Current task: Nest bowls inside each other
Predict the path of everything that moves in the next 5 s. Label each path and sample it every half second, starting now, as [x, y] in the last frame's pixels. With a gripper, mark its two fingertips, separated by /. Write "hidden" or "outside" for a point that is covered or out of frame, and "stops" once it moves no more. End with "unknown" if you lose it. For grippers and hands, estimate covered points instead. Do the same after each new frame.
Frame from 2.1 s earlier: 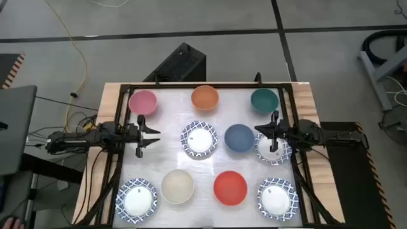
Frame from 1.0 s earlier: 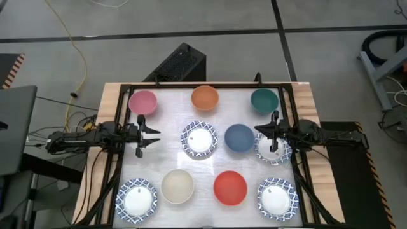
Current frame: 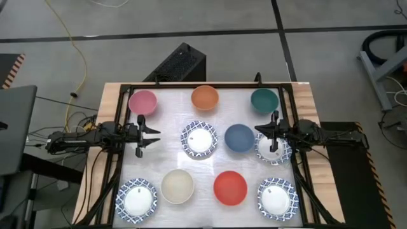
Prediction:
blue patterned paper plate: [278, 199] [278, 199] [278, 199] [278, 199] [278, 199] [278, 199] [276, 198] [272, 195] [270, 194] stops
robot's left gripper: [160, 134]/[160, 139] [160, 128]/[160, 133] [156, 126]/[156, 133] [150, 121]/[149, 131] stops
robot's right gripper: [254, 129]/[254, 128] [254, 128]/[254, 127] [259, 124]/[258, 123] [260, 120]/[260, 116] [255, 151]/[254, 148] [260, 179]/[261, 175] [269, 189]/[269, 183] [265, 182]/[265, 175] [261, 180]/[259, 172] [262, 182]/[261, 175] [264, 181]/[264, 181]

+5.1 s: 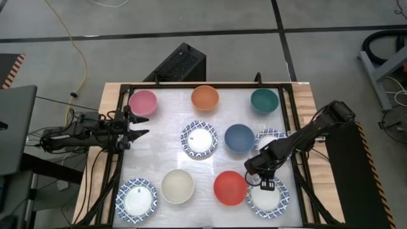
blue patterned paper plate: [268, 197] [269, 177] [270, 151] [271, 147] stops
robot's right gripper: [264, 180]/[264, 180] [278, 159]/[278, 159] [282, 137]/[282, 137] [284, 137]/[284, 137] [284, 135]/[284, 135] [283, 135]/[286, 133] [282, 133]/[286, 131] [257, 145]/[257, 145] [256, 149]/[256, 149] stops

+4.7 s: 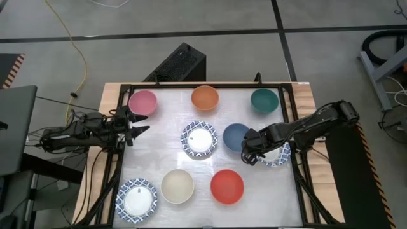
robot's right gripper: [254, 151]/[255, 150] [244, 150]/[244, 149] [218, 129]/[219, 127] [207, 130]/[210, 124] [207, 131]/[211, 125] [210, 131]/[213, 126] [210, 135]/[211, 131] [208, 136]/[212, 129] [206, 136]/[210, 129] [209, 133]/[210, 132] [208, 130]/[208, 130]

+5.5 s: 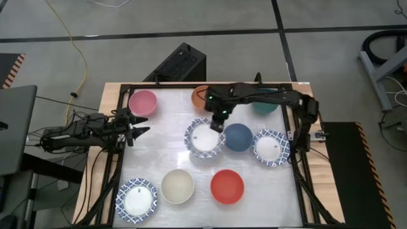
blue patterned paper plate: [205, 137] [240, 139] [263, 137] [265, 141] [265, 141] [264, 135] [267, 137] [269, 140] [270, 143] [272, 146] [272, 146]
robot's left gripper: [148, 120]/[150, 128] [148, 120]/[150, 128] [148, 120]/[150, 128] [148, 120]/[150, 128] [148, 120]/[150, 128] [148, 120]/[150, 128] [148, 120]/[150, 128] [148, 120]/[150, 128] [148, 120]/[150, 128] [153, 138]/[152, 146] [144, 172]/[142, 180]
robot's right gripper: [214, 126]/[214, 126] [251, 127]/[251, 127] [278, 130]/[278, 130] [279, 134]/[279, 134] [279, 134]/[280, 134] [280, 129]/[280, 129] [282, 133]/[283, 132] [285, 138]/[289, 135] [279, 137]/[284, 134] [244, 135]/[247, 131] [245, 136]/[248, 132]

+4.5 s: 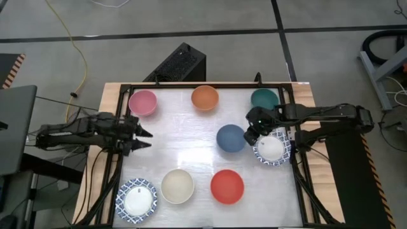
blue patterned paper plate: [137, 200] [137, 200] [137, 200] [137, 200] [137, 198] [145, 190] [152, 162] [168, 127] [188, 108] [207, 101] [211, 100]
robot's left gripper: [153, 138]/[152, 146] [144, 172]/[142, 180] [139, 178]/[136, 188] [137, 177]/[135, 187] [135, 179]/[135, 183] [139, 179]/[139, 179] [140, 153]/[140, 153] [154, 123]/[154, 123] [174, 110]/[174, 110] [195, 105]/[195, 105] [198, 100]/[198, 100]
robot's right gripper: [244, 135]/[247, 131] [245, 136]/[248, 132] [245, 135]/[248, 131] [245, 135]/[248, 131] [245, 135]/[248, 131] [245, 136]/[248, 132] [245, 135]/[248, 131] [243, 126]/[247, 122] [236, 122]/[240, 118] [237, 109]/[241, 105] [231, 107]/[236, 101]

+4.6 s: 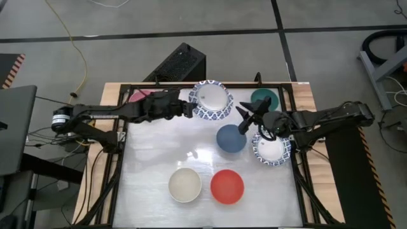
blue patterned paper plate: [211, 100] [211, 100] [212, 99] [213, 99] [235, 111] [258, 123] [268, 135] [267, 137] [267, 138] stops
robot's left gripper: [197, 103]/[197, 103] [198, 100]/[198, 100] [198, 99]/[198, 99] [198, 99]/[199, 100] [195, 107]/[199, 113] [195, 113]/[198, 119] [194, 114]/[197, 120] [193, 115]/[196, 121] [193, 115]/[196, 122] [193, 115]/[196, 122] [195, 119]/[195, 127]
robot's right gripper: [236, 107]/[240, 103] [231, 106]/[236, 100] [226, 102]/[231, 96] [228, 102]/[228, 102] [244, 101]/[244, 101] [268, 115]/[268, 115] [281, 129]/[281, 129] [278, 130]/[279, 130] [276, 131]/[279, 128] [277, 124]/[281, 120] [262, 117]/[266, 114]

